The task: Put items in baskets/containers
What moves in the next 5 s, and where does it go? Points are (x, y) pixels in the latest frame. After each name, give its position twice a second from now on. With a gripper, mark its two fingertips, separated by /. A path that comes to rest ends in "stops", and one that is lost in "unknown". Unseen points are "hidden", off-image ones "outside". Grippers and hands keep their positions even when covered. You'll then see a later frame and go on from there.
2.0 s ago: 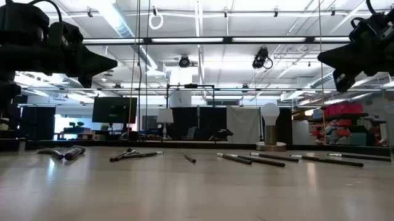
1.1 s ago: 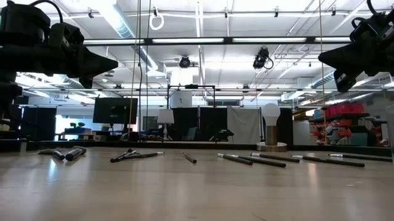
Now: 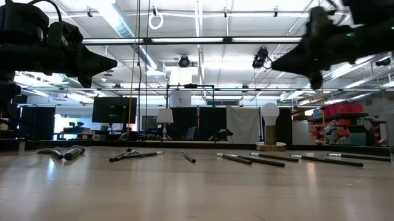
black makeup brush: (275, 157) (275, 157) (275, 157) (269, 152) (243, 132) (223, 96) (206, 49) (194, 11) (195, 8) (197, 17) (198, 41)
robot's left gripper: (117, 65)/(117, 65) (117, 65)/(117, 65) (117, 65)/(117, 65) (117, 65)/(117, 65) (117, 65)/(117, 65) (119, 65)/(118, 63) (140, 49)/(130, 37) (200, 32)/(193, 19) (205, 12)/(201, 5) (206, 31)/(205, 30) (207, 80)/(206, 79)
robot's right gripper: (267, 67)/(268, 68) (250, 130)/(259, 132) (255, 156)/(261, 154) (260, 163)/(261, 163) (226, 136)/(226, 136) (200, 61)/(200, 61) (185, 4)/(185, 4) outside outside (185, 9)/(188, 13) (204, 37)/(211, 48)

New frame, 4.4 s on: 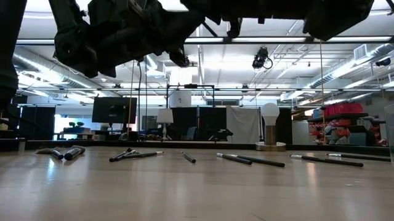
black makeup brush: (196, 12) (198, 36) (200, 60) (223, 48) (321, 33) (383, 58) (392, 89) (385, 96) stops
robot's left gripper: (205, 19)/(204, 18) (205, 76)/(205, 75) (206, 84)/(206, 83) (207, 83)/(204, 79) (207, 89)/(201, 80) stops
robot's right gripper: outside/(182, 1) (208, 25)/(215, 39) (194, 48)/(199, 53) (208, 37)/(208, 37) (318, 18)/(318, 18) (373, 52)/(373, 52) (388, 89)/(393, 91) (352, 76)/(370, 82) (334, 136)/(349, 137) (341, 159)/(352, 159) (341, 157)/(341, 157)

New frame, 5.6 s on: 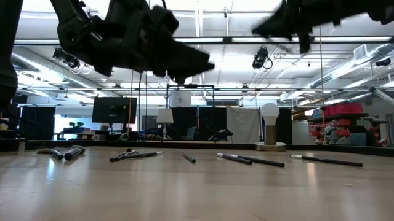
thin black makeup brush: (269, 38) (240, 22) (211, 6) (211, 27) (210, 42) (249, 27) (307, 3) hidden (389, 28) hidden hidden
robot's left gripper: (215, 61)/(210, 53) (220, 12)/outside (219, 2)/outside (221, 37)/(221, 36) (220, 54)/(219, 53) (219, 57)/(215, 52) (213, 85)/(207, 78) stops
robot's right gripper: (250, 27)/(250, 27) outside outside outside/(222, 7) (198, 26)/(206, 34) (215, 6)/(215, 6) outside outside outside outside outside

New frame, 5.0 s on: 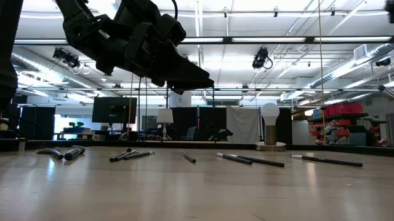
long black makeup brush: (327, 161) (328, 161) (328, 160) (320, 156) (274, 116) (229, 14) (213, 13) (211, 31) (208, 57) (230, 41) hidden
robot's left gripper: (213, 84)/(208, 77) (213, 84)/(208, 78) (212, 86)/(206, 80) (210, 90)/(205, 84) (207, 95)/(200, 89) (219, 21)/(215, 10) (221, 7)/outside (221, 44)/(221, 43) (218, 63)/(218, 62) (219, 65)/(216, 59) (215, 84)/(211, 76)
robot's right gripper: outside (291, 97)/(304, 101) (293, 153)/(302, 153) (295, 165)/(296, 165) (237, 108)/(237, 108) outside outside (213, 6)/(218, 14) (198, 36)/(206, 44) (208, 23)/(209, 23) outside

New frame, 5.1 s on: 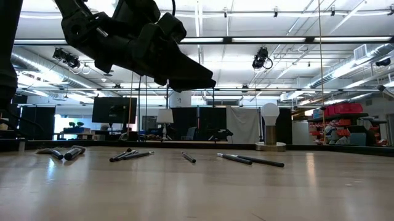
black makeup brush: (257, 160) (257, 160) (257, 160) (257, 160) (257, 160) (259, 160) (267, 160) (272, 157) (244, 54) (243, 39) (245, 37)
robot's left gripper: (215, 84)/(211, 76) (215, 85)/(211, 78) (215, 85)/(211, 78) (215, 85)/(211, 78) (169, 81)/(160, 73) (142, 96)/(136, 88) (143, 87)/(138, 77) (146, 74)/(140, 64) (166, 49)/(155, 37) (213, 19)/(209, 4) (210, 3)/outside
robot's right gripper: outside outside outside outside (240, 48)/(248, 58) (236, 149)/(247, 143) (253, 171)/(258, 170) (250, 156)/(250, 156) (218, 40)/(218, 40) (221, 19)/(221, 20) (222, 21)/(222, 21)

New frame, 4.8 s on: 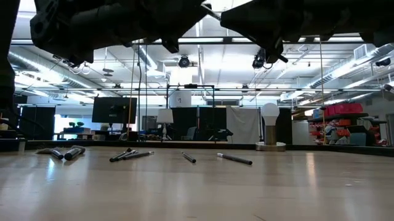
black makeup brush: (243, 33) (247, 43) (239, 75) (296, 47) (354, 19) (375, 51) (388, 83) stops
black brush with silver ferrule: (235, 159) (235, 159) (235, 159) (235, 159) (235, 159) (235, 159) (235, 159) (235, 159) (235, 159) (245, 159) (249, 158)
robot's left gripper: (211, 6)/outside (211, 14)/(210, 14) (214, 45)/(214, 45) (214, 45)/(214, 43) (214, 56)/(211, 44) (214, 56)/(211, 45) (214, 57)/(211, 46) (214, 57)/(211, 46) (206, 76)/(204, 68) (192, 78)/(192, 73) (193, 78)/(192, 72)
robot's right gripper: (222, 19)/(222, 20) (224, 30)/(224, 33) (226, 56)/(228, 64) (212, 67)/(212, 68) (292, 13)/(292, 14) (356, 61)/(357, 61) (376, 88)/(378, 90) (386, 50)/(390, 61) (249, 61)/(257, 71) (225, 149)/(236, 149) (235, 175)/(237, 173)

